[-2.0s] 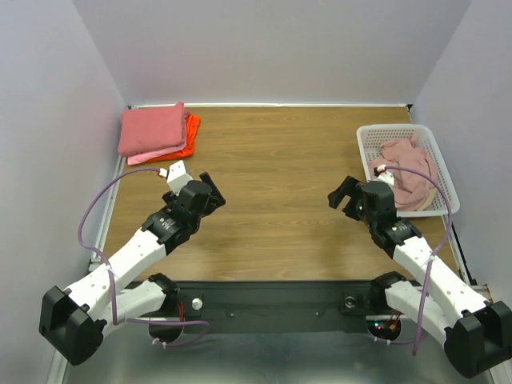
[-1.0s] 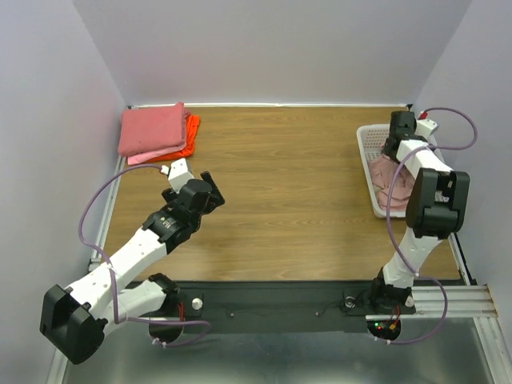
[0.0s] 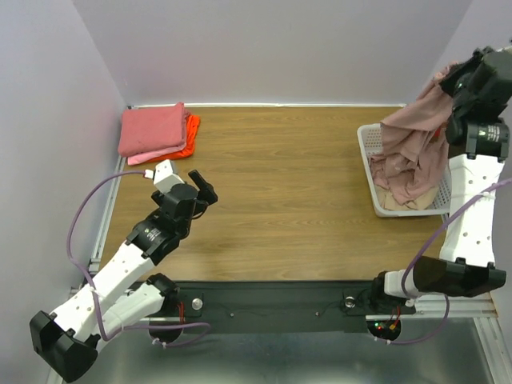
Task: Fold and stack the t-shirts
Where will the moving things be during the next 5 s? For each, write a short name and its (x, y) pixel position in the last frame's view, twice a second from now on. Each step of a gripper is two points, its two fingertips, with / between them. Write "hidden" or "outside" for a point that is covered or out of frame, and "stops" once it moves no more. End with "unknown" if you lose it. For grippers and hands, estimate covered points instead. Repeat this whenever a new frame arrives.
pink t-shirt with pixel print: (414, 144) (338, 105) (230, 109) (267, 152) (279, 166) (279, 166) (279, 166) (279, 166) (281, 169) (282, 176) (282, 177)
robot's left gripper: (185, 199)/(210, 186) (183, 197)/(206, 182) (178, 202)/(199, 185) (182, 212)/(202, 194) (194, 192)/(215, 177) (211, 175)/(224, 167) (213, 167)/(214, 166) (213, 171)/(213, 171) (208, 179)/(208, 179) (199, 184)/(219, 172) (220, 178)/(220, 178)
robot's right gripper: (453, 64)/(453, 64) (332, 13)/(332, 13) (234, 68)/(234, 68) (331, 149)/(354, 161) (291, 181)/(313, 187) (275, 203)/(295, 211) (273, 199)/(290, 209) (282, 206)/(283, 207) (301, 209)/(301, 209) (329, 224)/(329, 224) (335, 224)/(335, 224)

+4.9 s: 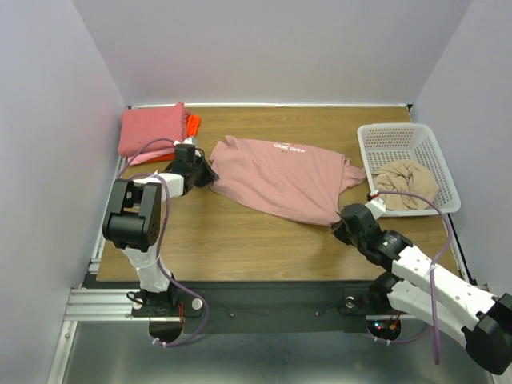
pink t-shirt with pixel print: (283, 178) (280, 176) (264, 148) (256, 161) (259, 100) (267, 141) (278, 197) (282, 203) (282, 203) (276, 201) (271, 208)
robot's left gripper: (217, 177)/(218, 177) (210, 147)/(210, 147) (139, 95)/(139, 95) (131, 46)/(131, 46) (174, 37)/(174, 37) (187, 119)/(187, 119) (226, 246)/(243, 238) (224, 203)/(247, 193) (227, 190)/(250, 182) (248, 236)/(269, 229) (259, 245)/(283, 240)
robot's right gripper: (333, 226)/(333, 226) (352, 170)/(352, 170) (418, 80)/(418, 80) (392, 31)/(392, 31) (359, 18)/(359, 18) (371, 91)/(371, 91) (356, 202)/(375, 216) (325, 205)/(348, 215) (310, 224)/(335, 231) (293, 196)/(318, 199) (279, 161)/(302, 157)

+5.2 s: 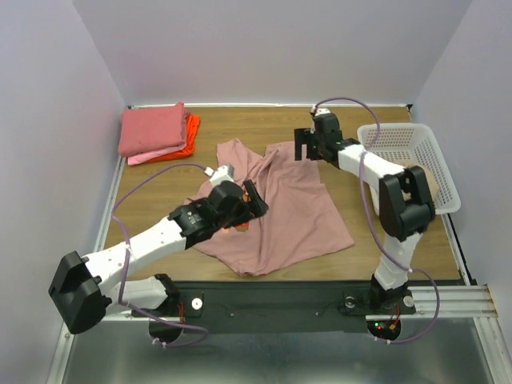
pink t-shirt with pixel print: (269, 210) (269, 210) (269, 210) (273, 199) (274, 199) (274, 199) (275, 199) (285, 193) (295, 179) stops
robot's left gripper: (243, 215)/(267, 207) (227, 188)/(252, 181) (219, 186)/(240, 178) (192, 172)/(212, 162) (173, 209)/(192, 193) (196, 249)/(215, 233) (207, 238)/(207, 238) (221, 195)/(221, 195) (256, 142)/(265, 139) (242, 164)/(266, 160) (249, 193)/(270, 188)
robot's right gripper: (293, 155)/(317, 153) (294, 214)/(317, 215) (306, 211)/(327, 220) (329, 211)/(350, 224) (328, 212)/(349, 223) (333, 221)/(353, 236) (336, 237)/(355, 255) (339, 235)/(358, 253) stops

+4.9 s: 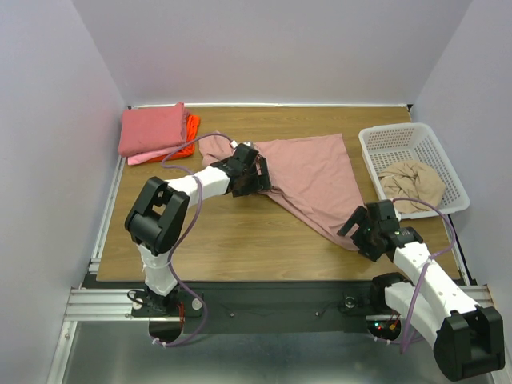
pink t-shirt with pixel print: (295, 179) (295, 179) (295, 179) (295, 179) (295, 180) (294, 183) (287, 191) (282, 194) stops
robot's left gripper: (248, 193)/(271, 187) (256, 189)/(269, 185) (258, 186)/(266, 184) (258, 184)/(266, 181) (264, 183)/(264, 183) (243, 196)/(243, 196) (201, 220)/(201, 220) (175, 218)/(175, 218) (180, 219)/(180, 219) stops
robot's right gripper: (339, 233)/(359, 250) (339, 232)/(359, 249) (339, 232)/(359, 249) (339, 232)/(359, 249) (339, 232)/(359, 249) (344, 227)/(364, 246) (355, 234)/(376, 255) (352, 239)/(374, 259) (340, 249)/(358, 263) (348, 252)/(359, 263) (350, 255)/(357, 262)

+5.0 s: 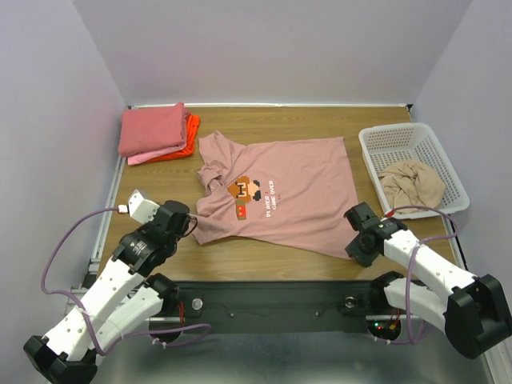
pink t-shirt with pixel print: (280, 194) (277, 189) (263, 167) (248, 168) (250, 208) (263, 232) (271, 223) (271, 216) (272, 219) (273, 223) (274, 225)
robot's left gripper: (182, 218)/(182, 218) (185, 215)/(185, 215) (157, 148)/(157, 148) (47, 105)/(47, 105) (34, 110)/(34, 110) (199, 119)/(199, 119) (211, 124)/(211, 124) (206, 140)/(206, 140) (202, 166)/(202, 165) (198, 192)/(198, 192) (202, 216)/(202, 216)
robot's right gripper: (350, 255)/(357, 262) (349, 237)/(349, 237) (385, 142)/(385, 142) (470, 107)/(470, 107) (461, 116)/(461, 116) (359, 144)/(359, 144) (350, 142)/(350, 142) (349, 141)/(349, 141) (356, 151)/(356, 151) (361, 154)/(361, 154) (363, 158)/(363, 158)

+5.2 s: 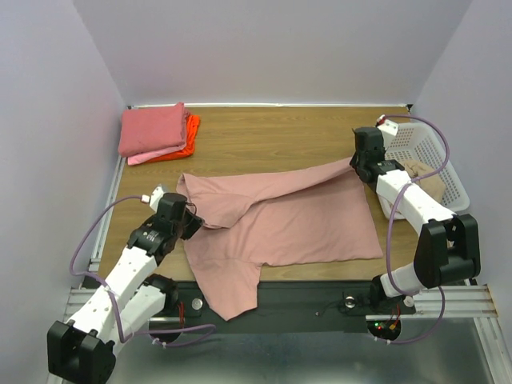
pink t-shirt with pixel print: (274, 225) (274, 226) (274, 226) (270, 217) (266, 207) (264, 200) stops
robot's left gripper: (201, 221)/(202, 221) (191, 235)/(208, 217) (201, 201)/(221, 184) (201, 183)/(221, 169) (199, 160)/(218, 147) (202, 153)/(221, 141) (210, 170)/(236, 159) (208, 261)/(233, 247) (215, 263)/(227, 258) (223, 259)/(223, 259) (221, 255)/(221, 255)
robot's right gripper: (364, 159)/(364, 159) (360, 163)/(371, 167) (318, 158)/(343, 165) (310, 171)/(334, 177) (313, 164)/(336, 172) (317, 157)/(340, 165) (327, 163)/(351, 172) (329, 181)/(353, 191) (330, 181)/(354, 191) (342, 201)/(366, 215) (352, 219)/(370, 236)

